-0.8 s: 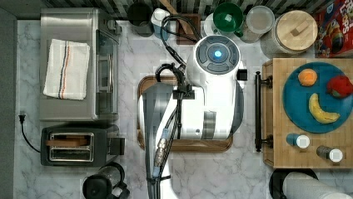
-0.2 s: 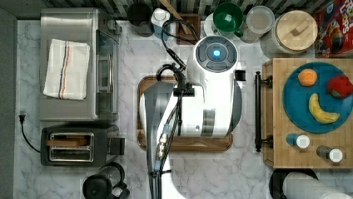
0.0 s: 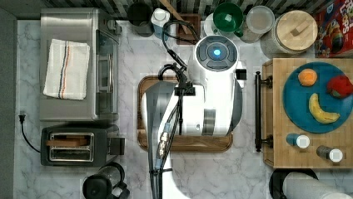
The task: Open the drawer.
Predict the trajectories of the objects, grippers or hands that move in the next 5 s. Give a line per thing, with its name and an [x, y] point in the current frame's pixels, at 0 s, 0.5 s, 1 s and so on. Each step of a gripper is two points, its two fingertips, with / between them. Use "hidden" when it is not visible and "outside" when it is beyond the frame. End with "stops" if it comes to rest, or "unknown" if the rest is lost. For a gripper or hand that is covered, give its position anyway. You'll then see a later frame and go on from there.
wooden drawer with black handle: [296, 113] [296, 113] [296, 113] [296, 113] [296, 113] [296, 113] [296, 113] [296, 113] [296, 113] [296, 113] [287, 113]
gripper: [209, 101]/[188, 83] [220, 95]/[195, 84] [241, 102]/[214, 98] [264, 110]/[238, 106] [269, 112]/[243, 107] [270, 102]/[245, 100] [264, 107]/[241, 106] [263, 113]/[240, 112] [263, 112]/[240, 109] [263, 110]/[240, 107] [253, 107]/[230, 105]

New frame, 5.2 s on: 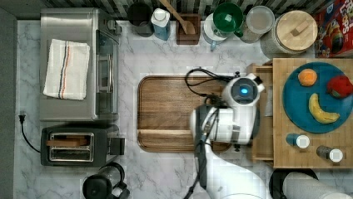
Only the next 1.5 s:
wooden drawer with black handle: [279, 113] [268, 113] [257, 113] [246, 113]
gripper: [241, 103]/[219, 101] [213, 104]/[191, 104] [205, 104]/[183, 102] [205, 105]/[183, 101]

